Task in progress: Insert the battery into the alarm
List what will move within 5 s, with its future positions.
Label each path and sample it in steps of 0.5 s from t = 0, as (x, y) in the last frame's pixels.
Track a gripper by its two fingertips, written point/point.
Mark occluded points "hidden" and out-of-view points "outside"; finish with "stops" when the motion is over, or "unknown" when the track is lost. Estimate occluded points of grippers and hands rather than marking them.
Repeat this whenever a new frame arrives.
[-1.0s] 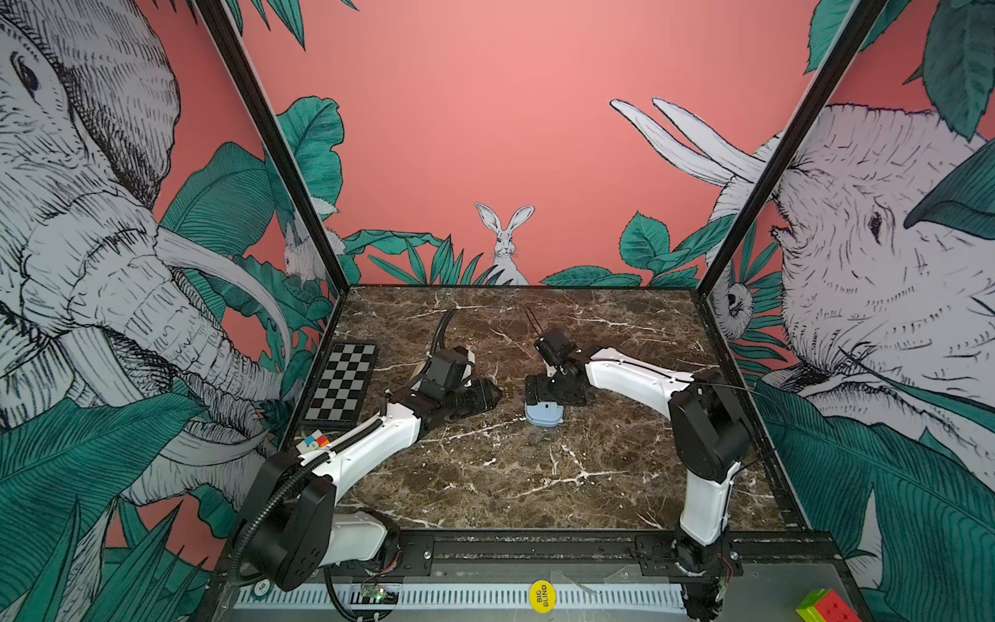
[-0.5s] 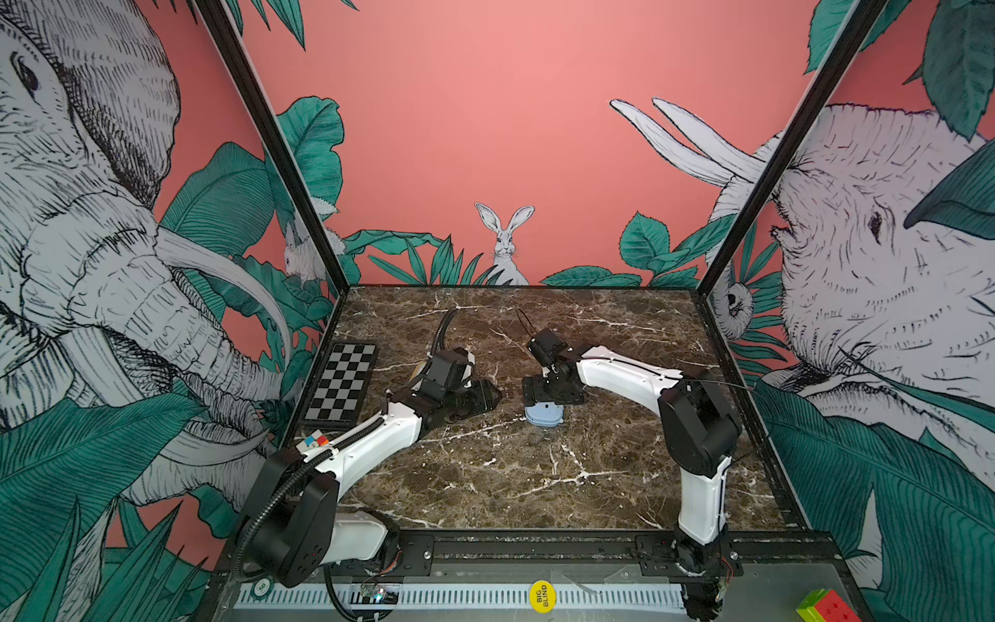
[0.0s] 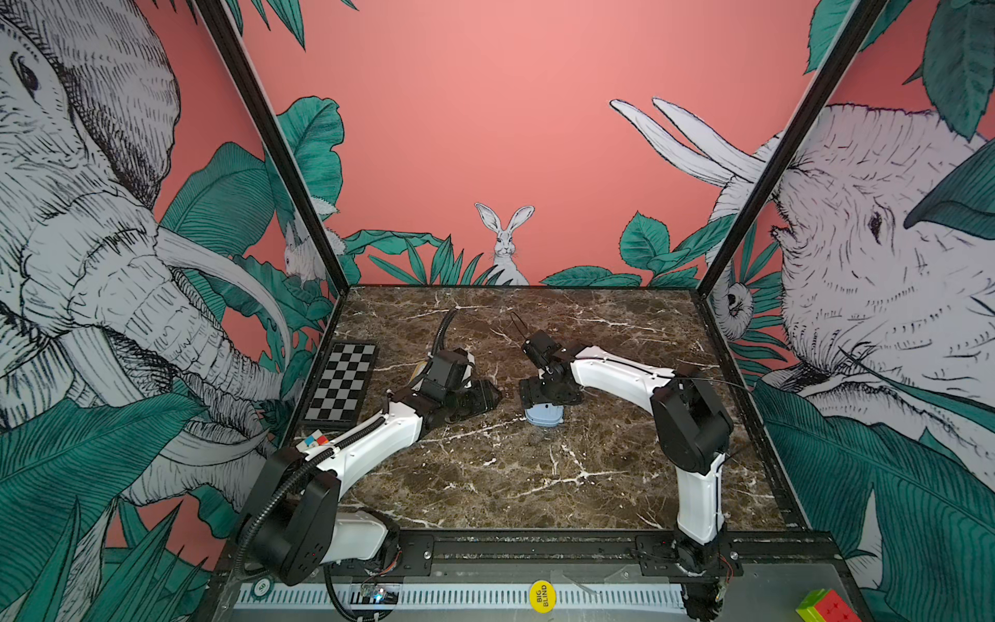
robot's left gripper: (484, 402)/(501, 395) (485, 405)/(502, 396) (488, 405)/(504, 395) (491, 410)/(508, 398) (497, 407)/(515, 393) (506, 407)/(521, 392) stops
robot's right gripper: (525, 404)/(559, 402) (524, 404)/(558, 403) (524, 405)/(558, 404) (521, 408)/(551, 407) (516, 407)/(541, 407) (514, 407)/(537, 407) (514, 405)/(536, 407) (514, 404)/(537, 406) (515, 397)/(539, 397) (530, 406)/(553, 384) (529, 446)/(544, 409)

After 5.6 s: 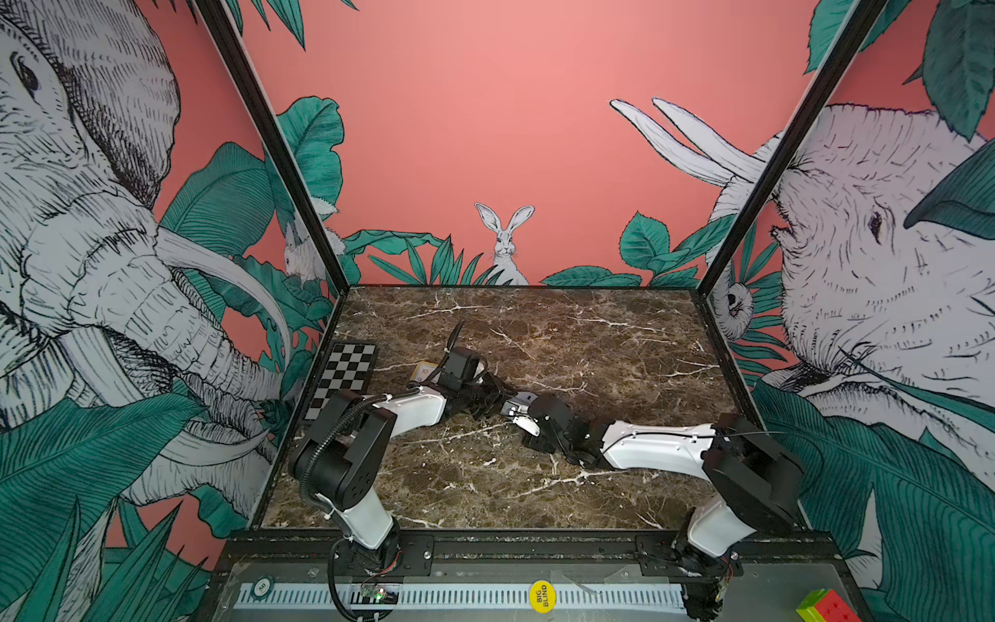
robot's left gripper: (508, 404)/(516, 394) (508, 403)/(515, 393) (490, 386)/(508, 369) (476, 384)/(497, 371) (484, 400)/(505, 389) (498, 402)/(517, 390) (504, 402)/(523, 391) (473, 380)/(497, 373) (376, 375)/(415, 373) (380, 372)/(417, 372) (382, 369)/(419, 370)
robot's right gripper: (524, 429)/(537, 403) (524, 425)/(531, 409) (527, 416)/(535, 404) (532, 398)/(541, 393) (535, 389)/(543, 391) (533, 385)/(543, 391) (534, 382)/(548, 392) (580, 366)/(601, 375) (641, 392)/(679, 394) (639, 379)/(676, 380) (638, 372)/(674, 373)

